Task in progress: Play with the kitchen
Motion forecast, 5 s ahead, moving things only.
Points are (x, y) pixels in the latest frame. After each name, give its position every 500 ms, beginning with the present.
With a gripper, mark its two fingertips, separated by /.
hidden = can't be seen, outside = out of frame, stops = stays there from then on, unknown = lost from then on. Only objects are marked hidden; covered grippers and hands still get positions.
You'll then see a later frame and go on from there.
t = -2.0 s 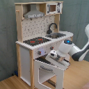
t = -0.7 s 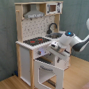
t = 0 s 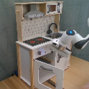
gripper: (52, 53)/(59, 57) (54, 50)/(61, 54) (56, 47)/(63, 52) (58, 44)/(66, 49) (61, 42)/(68, 46) (63, 40)/(70, 44) (62, 39)/(69, 43) (59, 40)/(66, 43) (57, 42)/(65, 44) (57, 42)/(64, 43) (58, 45)/(65, 45)

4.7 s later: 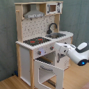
gripper: (57, 42)/(64, 43) (58, 45)/(65, 45) (59, 45)/(65, 44) (59, 45)/(65, 44) (57, 47)/(63, 45) (55, 47)/(60, 45) (53, 49)/(59, 47) (52, 49)/(57, 46) (51, 49)/(56, 47) (49, 49)/(53, 47) (48, 49)/(52, 47)

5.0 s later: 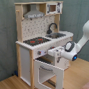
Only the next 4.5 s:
gripper: (48, 49)/(52, 47) (51, 48)/(51, 48) (51, 48)/(51, 48) (51, 48)/(51, 48) (51, 48)/(51, 48) (51, 48)/(51, 48) (51, 48)/(51, 48) (51, 48)/(51, 48) (50, 46)/(52, 51) (50, 46)/(51, 51)

